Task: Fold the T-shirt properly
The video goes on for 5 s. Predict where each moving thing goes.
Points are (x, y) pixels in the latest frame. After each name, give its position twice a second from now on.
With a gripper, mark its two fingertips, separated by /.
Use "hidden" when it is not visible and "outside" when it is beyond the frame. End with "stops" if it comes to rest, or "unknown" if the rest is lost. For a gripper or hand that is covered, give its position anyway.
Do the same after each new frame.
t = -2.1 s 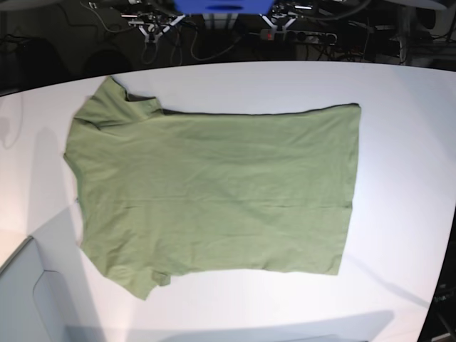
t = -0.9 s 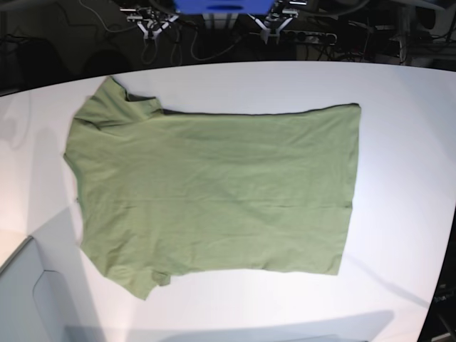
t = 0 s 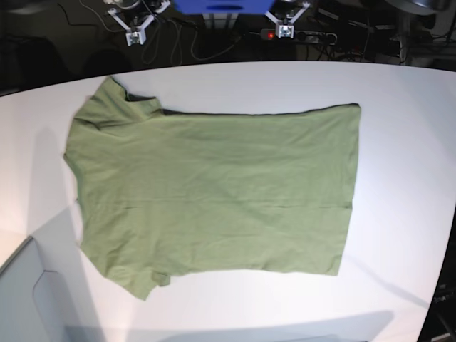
robot's left gripper: (279, 16)/(279, 16) (295, 27)/(295, 27) (329, 67)/(329, 67) (365, 101)/(349, 103) (382, 95)/(370, 101) (380, 100)/(368, 107) (368, 105)/(367, 105) (373, 109)/(373, 109) (374, 110)/(373, 110) (376, 96)/(356, 105) (374, 97)/(358, 105)
robot's right gripper: (144, 27)/(144, 28) (138, 33)/(138, 33) (132, 70)/(131, 70) (137, 80)/(115, 86) (136, 84)/(114, 89) (136, 84)/(114, 89) (136, 84)/(114, 89) (136, 83)/(114, 88) (128, 86)/(106, 91) (128, 89)/(106, 94) (113, 93)/(91, 96)

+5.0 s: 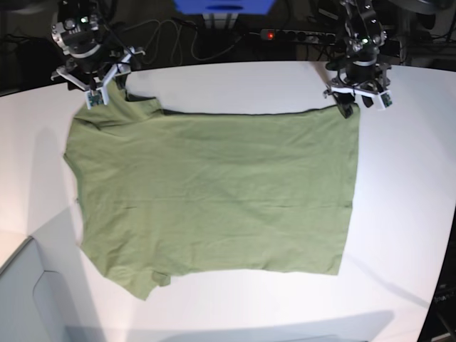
green T-shirt: (208, 190) (208, 190) (208, 190) (208, 190) (208, 188) (207, 187) (207, 189) (208, 200) (209, 204) stops
robot's left gripper: (375, 97)/(357, 106) (366, 102)/(365, 103) (365, 102)/(365, 103) (365, 102)/(364, 103) (366, 102)/(365, 102) (372, 108)/(371, 108) (376, 118)/(375, 119) (377, 140)/(376, 140) (378, 151)/(377, 152) (380, 161)/(379, 161) (380, 175)/(379, 176)
robot's right gripper: (113, 93)/(91, 96) (102, 98)/(81, 101) (109, 89)/(85, 94) (117, 94)/(93, 100) (119, 91)/(105, 96) (95, 93)/(94, 93) (92, 126)/(91, 127) (88, 162)/(86, 163) (102, 185)/(101, 185) (104, 189)/(103, 190) (105, 184)/(104, 184)

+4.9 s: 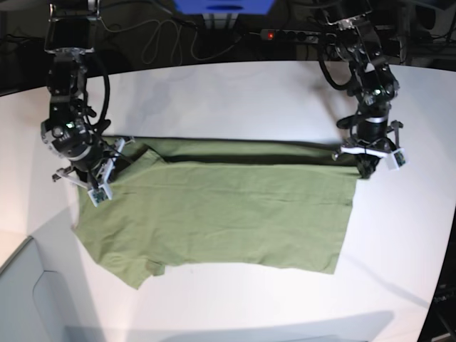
green T-shirt: (209, 204) (208, 205) (207, 207) (207, 207) (207, 207) (207, 207) (207, 207) (212, 201) (211, 190) (209, 201) (209, 182)
robot's left gripper: (378, 171)/(377, 172) (375, 175)/(374, 176) (379, 186)/(379, 186) (386, 177)/(370, 187) (386, 157)/(372, 167) (387, 160)/(373, 170) (376, 162)/(375, 162) (379, 151)/(379, 151) (378, 135)/(378, 135) (393, 160)/(392, 161) (381, 127)/(380, 127)
robot's right gripper: (105, 184)/(104, 184) (105, 184)/(104, 185) (105, 184)/(104, 184) (114, 183)/(93, 191) (107, 162)/(85, 169) (99, 151)/(78, 158) (84, 150)/(63, 155) (85, 139)/(65, 143) (74, 136)/(72, 137) (60, 178)/(58, 179) (66, 140)/(64, 141)

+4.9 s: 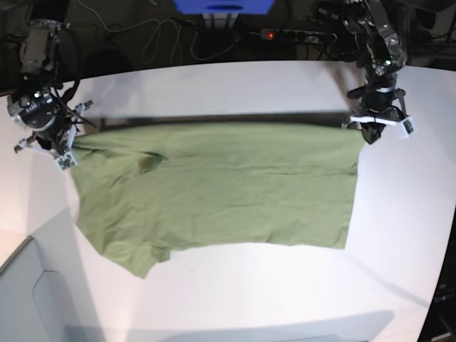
green T-shirt: (209, 187) (209, 162) (205, 150) (206, 148) stops
robot's left gripper: (384, 139)/(384, 139) (378, 102)/(377, 103) (378, 92)/(378, 92) (378, 87)/(377, 87) (396, 88)/(378, 97) (415, 141)/(399, 154) (397, 177)/(383, 190) (373, 200)/(358, 211) (366, 207)/(363, 209) (365, 209)/(365, 209) (368, 204)/(367, 204)
robot's right gripper: (64, 148)/(62, 149) (71, 106)/(69, 107) (64, 101)/(62, 102) (67, 99)/(61, 102) (60, 109)/(41, 117) (70, 182)/(48, 187) (88, 199)/(65, 204) (89, 197)/(65, 202) (87, 194)/(62, 199) (103, 213)/(79, 220) (133, 246)/(112, 250)

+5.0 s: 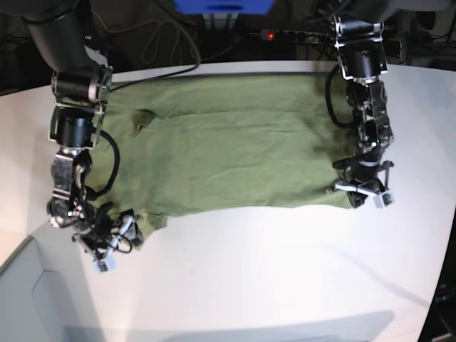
green T-shirt: (206, 147) (206, 146) (206, 146) (206, 146) (207, 145) (209, 143) (210, 141) (210, 140) (210, 139) (211, 130) (211, 128)
robot's left gripper: (368, 204)/(368, 204) (367, 200)/(367, 200) (367, 200)/(366, 200) (367, 198)/(367, 198) (368, 196)/(368, 196) (371, 199)/(371, 199) (368, 189)/(368, 189) (364, 187)/(364, 187) (364, 181)/(364, 182) (376, 178)/(376, 178) (373, 174)/(372, 174)
robot's right gripper: (133, 244)/(112, 248) (123, 244)/(103, 247) (126, 234)/(106, 238) (116, 235)/(115, 235) (113, 235)/(112, 235) (112, 221)/(111, 221) (103, 210)/(102, 210) (96, 201)/(95, 201) (95, 200)/(94, 200) (91, 196)/(90, 196) (89, 187)/(88, 187)

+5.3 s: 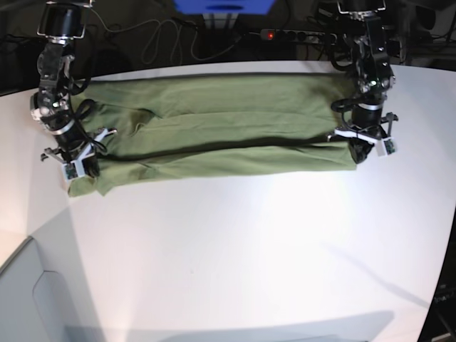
robot's left gripper: (370, 162)/(370, 162) (371, 159)/(370, 159) (368, 151)/(368, 151) (365, 142)/(365, 142) (367, 138)/(358, 141) stops
robot's right gripper: (90, 178)/(89, 179) (80, 168)/(79, 169) (82, 158)/(81, 158) (99, 151)/(77, 159) (91, 171)/(68, 178) (105, 162)/(85, 170) (92, 160)/(91, 160) (95, 141)/(84, 147) (79, 136)/(61, 147) (136, 148)/(116, 166) (152, 131)/(137, 150)

